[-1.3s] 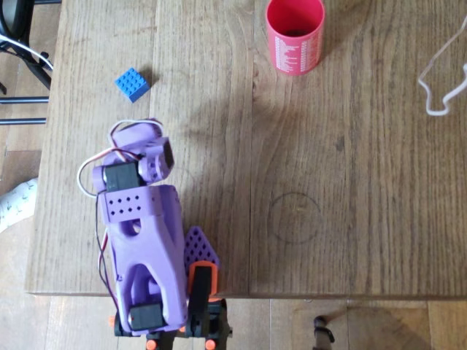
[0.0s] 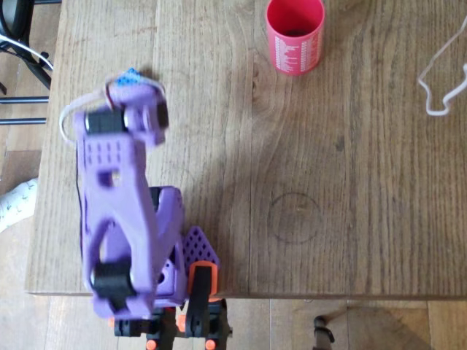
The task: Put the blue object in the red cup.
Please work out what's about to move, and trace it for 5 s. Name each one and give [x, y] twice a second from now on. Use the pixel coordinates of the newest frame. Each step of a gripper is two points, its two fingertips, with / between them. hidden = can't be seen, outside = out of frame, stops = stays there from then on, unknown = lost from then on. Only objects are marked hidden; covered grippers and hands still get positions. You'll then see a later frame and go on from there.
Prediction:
blue toy brick: [133, 85] [133, 85] [133, 85] [133, 85] [133, 85] [133, 85] [134, 86] [144, 91] [159, 67] hidden hidden
purple robot gripper: [144, 152]/[143, 145] [138, 121]/[135, 111] [131, 94]/[125, 79] [126, 85]/[118, 56] [132, 94]/[123, 60] [140, 102]/[128, 66] [147, 109]/[134, 73] [151, 112]/[141, 79] [161, 85]/[153, 55] outside outside

